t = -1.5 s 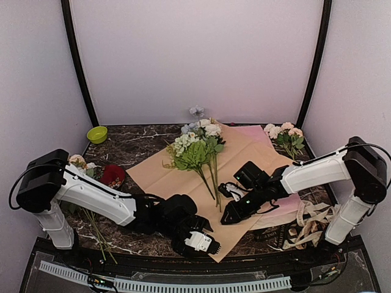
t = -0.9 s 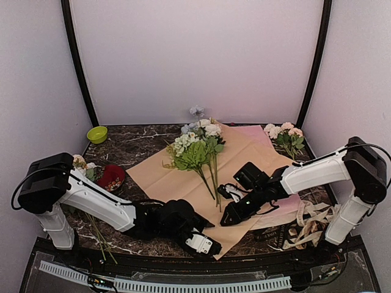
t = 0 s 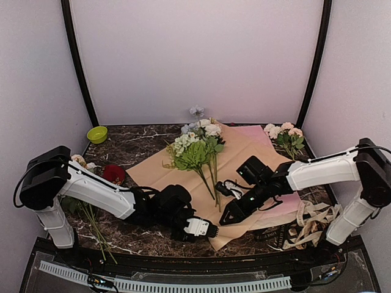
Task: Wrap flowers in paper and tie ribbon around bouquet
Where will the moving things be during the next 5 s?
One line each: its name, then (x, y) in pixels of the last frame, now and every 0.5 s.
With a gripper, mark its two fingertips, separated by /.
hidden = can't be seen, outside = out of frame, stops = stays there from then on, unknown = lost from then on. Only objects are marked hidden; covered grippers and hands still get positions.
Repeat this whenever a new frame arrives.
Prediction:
peach and green wrapping paper: (214, 184) (214, 182) (214, 180) (214, 179) (214, 177) stops
robot's left gripper: (205, 232)/(205, 233) (208, 217)/(208, 217) (209, 212)/(208, 213) (207, 202)/(204, 218) (193, 206)/(194, 219) (193, 205)/(194, 211) (191, 205)/(191, 205) (188, 209)/(188, 209) (188, 207)/(188, 208) (188, 205)/(188, 206) (190, 199)/(190, 200)
robot's right gripper: (221, 223)/(226, 220) (231, 218)/(231, 203) (237, 221)/(236, 205) (234, 205)/(234, 204) (231, 198)/(231, 198) (229, 195)/(229, 195) (229, 191)/(229, 190) (230, 189)/(233, 185) (237, 197)/(239, 196) (237, 198)/(240, 196) (241, 198)/(242, 198)

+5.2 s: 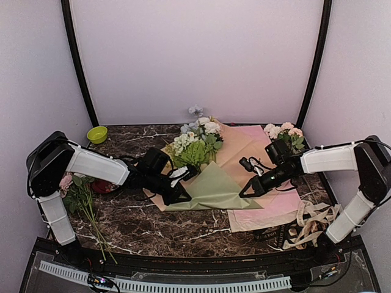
robot's left gripper: (189, 198)/(190, 199) (195, 183)/(199, 193) (214, 197)/(216, 203) (203, 205)/(205, 212) (181, 212)/(183, 219) (188, 199)/(189, 203) (185, 208)/(186, 212) stops
robot's right gripper: (241, 195)/(241, 195) (240, 194)/(240, 194) (240, 194)/(240, 194) (241, 194)/(241, 194) (241, 195)/(242, 195) (240, 194)/(241, 194) (241, 192)/(241, 192) (244, 188)/(247, 187) (215, 183)/(216, 183) (196, 208)/(197, 208) (203, 210)/(204, 210)

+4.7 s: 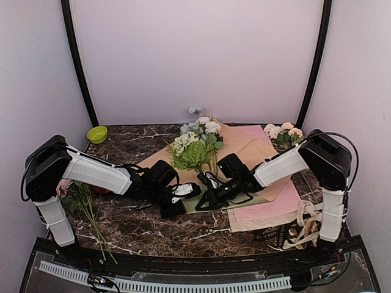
robot's left gripper: (184, 211)/(185, 213) (184, 211)/(185, 214) (184, 212)/(185, 215) (184, 213)/(184, 215) (184, 213)/(184, 215) (183, 213)/(184, 216) (183, 214)/(184, 216) (183, 214)/(184, 216) (184, 214)/(184, 216) (186, 212)/(187, 215) (212, 205)/(212, 207)
robot's right gripper: (197, 209)/(197, 209) (209, 208)/(209, 208) (224, 211)/(224, 211) (236, 208)/(237, 208) (249, 208)/(249, 208) (258, 208)/(258, 208) (265, 207)/(266, 207) (278, 205)/(278, 205) (238, 189)/(238, 188) (230, 209)/(231, 209) (229, 209)/(230, 209)

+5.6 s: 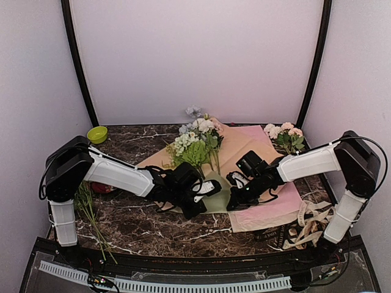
robot's left gripper: (204, 210)/(205, 211) (184, 210)/(184, 211) (171, 212)/(171, 212) (150, 212)/(153, 214) (143, 198)/(156, 199) (143, 204)/(156, 204) (142, 201)/(156, 200) (143, 200)/(156, 191) (156, 216)/(169, 206) (168, 215)/(178, 203) (173, 211)/(180, 201)
robot's right gripper: (228, 209)/(228, 209) (228, 209)/(228, 209) (228, 209)/(228, 209) (228, 209)/(228, 209) (228, 209)/(229, 209) (195, 199)/(196, 199) (195, 209)/(196, 209) stops

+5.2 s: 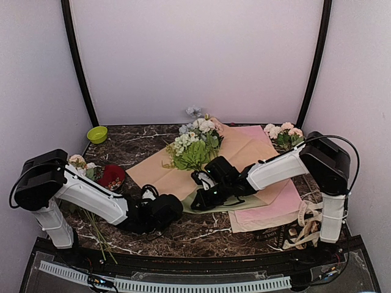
peach and green wrapping paper: (215, 177) (215, 177) (221, 174) (227, 171) (230, 170) stops
robot's left gripper: (173, 210)/(179, 203) (171, 208)/(171, 208) (169, 204)/(169, 204) (188, 187)/(188, 187) (202, 186)/(203, 186) (212, 183)/(212, 183) (219, 182)/(220, 182) (217, 189)/(217, 189) (221, 196)/(222, 196) (220, 203)/(220, 203) (218, 199)/(219, 199)
robot's right gripper: (193, 207)/(194, 207) (195, 207)/(196, 207) (202, 205)/(203, 205) (202, 205)/(202, 205) (208, 199)/(209, 199) (219, 202)/(219, 202) (217, 202)/(218, 202) (232, 187)/(233, 187) (234, 195)/(234, 195) (226, 162)/(230, 163) (227, 176)/(230, 176)

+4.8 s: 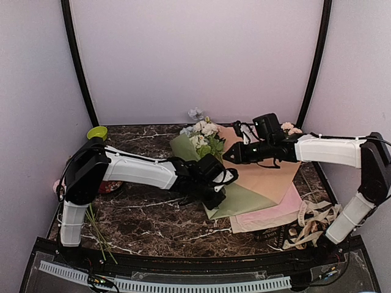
robot's left gripper: (220, 199)/(221, 199) (221, 183)/(222, 183) (225, 180)/(225, 180) (223, 186)/(223, 186) (222, 185)/(223, 185) (222, 185)/(222, 185) (216, 177)/(227, 181) (159, 123)/(166, 133) (164, 145)/(165, 159) (171, 136)/(170, 151) (174, 150)/(173, 151)
robot's right gripper: (223, 157)/(227, 158) (228, 196)/(231, 196) (225, 196)/(227, 196) (225, 194)/(227, 194) (221, 194)/(228, 196) (217, 197)/(220, 198) (218, 199)/(219, 199) (218, 203)/(219, 203) stops

